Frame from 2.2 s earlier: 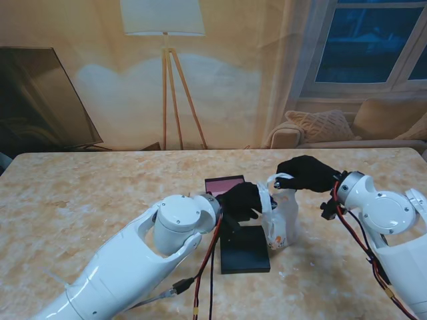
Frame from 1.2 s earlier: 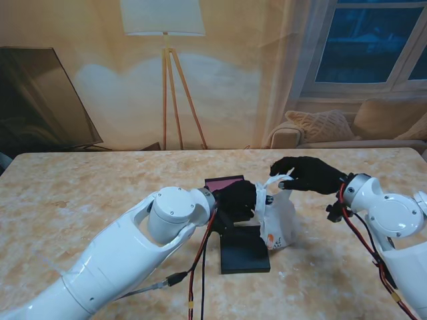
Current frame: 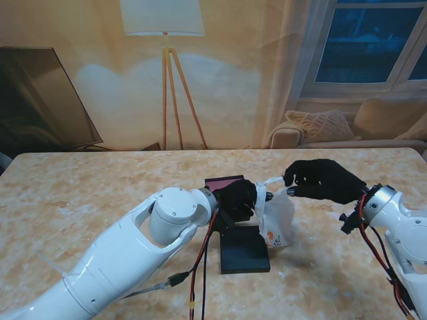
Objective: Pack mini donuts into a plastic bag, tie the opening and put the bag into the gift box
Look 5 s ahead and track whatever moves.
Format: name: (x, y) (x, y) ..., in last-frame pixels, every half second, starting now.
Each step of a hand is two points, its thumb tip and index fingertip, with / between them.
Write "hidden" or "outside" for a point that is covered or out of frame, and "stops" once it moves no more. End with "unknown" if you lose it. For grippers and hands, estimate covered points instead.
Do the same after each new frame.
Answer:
right hand: (288, 191)/(287, 184) (286, 206)/(285, 198) (279, 204)/(275, 195) (274, 200)/(269, 187) (275, 198)/(268, 184) (277, 195)/(268, 182) (272, 198)/(267, 182) (268, 202)/(267, 184) (269, 203)/(270, 188) (272, 202)/(274, 189) (276, 203)/(278, 192)

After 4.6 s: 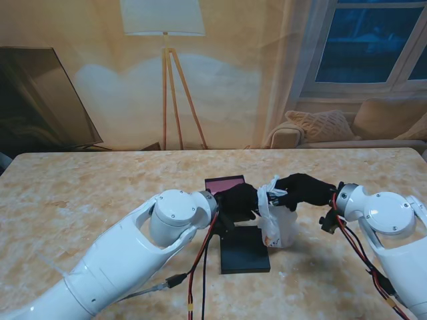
white plastic bag of donuts: (276, 217) (278, 220) (279, 221) (280, 223) stops
left hand: (273, 199)/(271, 195) (272, 203)/(270, 200) (268, 204)/(266, 201) (267, 205)/(265, 202) (266, 206)/(265, 203) (267, 207)/(266, 203) (267, 208)/(266, 205) (266, 211)/(264, 208) (265, 213)/(263, 210) (264, 215)/(262, 212) (263, 216)/(261, 213)
right hand: (272, 202)/(274, 189) (276, 203)/(279, 192) (280, 202)/(283, 191) (283, 202)/(287, 189) (288, 204)/(290, 190) (289, 204)/(292, 191) (290, 204)/(294, 191) (290, 203)/(295, 191) stops

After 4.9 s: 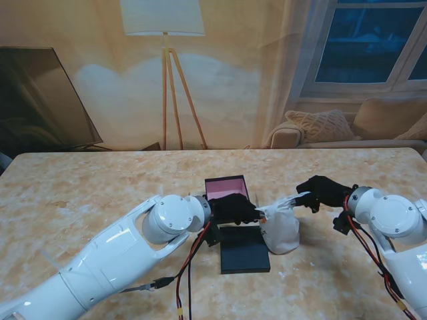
right hand: (292, 203)/(298, 191) (293, 203)/(299, 191) (294, 203)/(300, 191) (295, 204)/(302, 192) (296, 204)/(303, 192) (297, 204)/(304, 192) (298, 204)/(305, 192) (299, 204)/(307, 192) (301, 203)/(308, 192) (303, 202)/(310, 192) (305, 204)/(308, 197)

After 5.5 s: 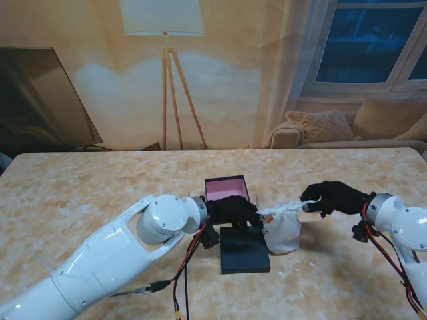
left hand: (263, 219)/(257, 210) (261, 215)/(254, 207) (261, 216)/(257, 204) (263, 216)/(262, 203) (264, 216)/(268, 201) (264, 217)/(266, 195) (282, 219)/(286, 195) (285, 223)/(291, 194) (286, 224)/(293, 195) (282, 222)/(290, 200) (279, 221)/(288, 205)
right hand: (304, 208)/(302, 199) (306, 203)/(304, 195) (307, 201)/(304, 192) (305, 200)/(302, 191) (303, 200)/(300, 191) (303, 197)/(300, 189) (304, 193)/(302, 185) stops

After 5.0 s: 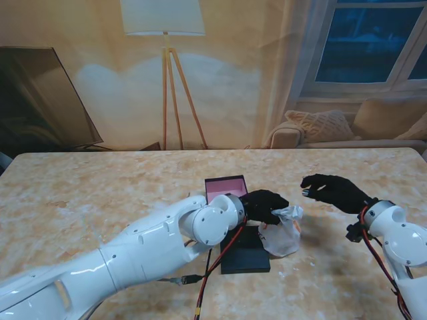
white plastic bag of donuts: (281, 232) (270, 211) (258, 189) (240, 170) (229, 166) (227, 171) (227, 177) (229, 182) (229, 184) (229, 181) (229, 179)
left hand: (279, 221)/(288, 205) (268, 197)/(278, 181) (257, 173)/(267, 156) (239, 154)/(247, 138) (227, 151)/(233, 136) (225, 160)/(232, 145) (226, 171)/(234, 158) (229, 179)/(237, 165) (226, 182)/(235, 169) (228, 175)/(236, 161) (227, 168)/(236, 154)
right hand: (303, 193)/(302, 186) (302, 193)/(300, 187) (301, 194)/(299, 188) (296, 193)/(295, 188) (288, 193)/(287, 188) (280, 194)/(279, 189) (278, 196)/(277, 192) stops

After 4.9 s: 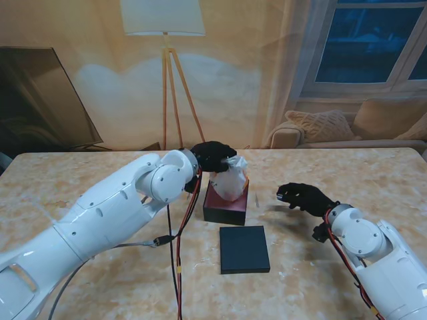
white plastic bag of donuts: (230, 179) (226, 182) (227, 186) (228, 189) stops
left hand: (228, 168)/(236, 154) (225, 171)/(234, 157) (225, 180)/(236, 169) (227, 190)/(238, 180) (229, 200)/(240, 189) (231, 203)/(238, 191) (234, 195)/(240, 185) (233, 192)/(236, 183) (233, 200)/(233, 192) (238, 204)/(238, 197) (241, 201)/(241, 195)

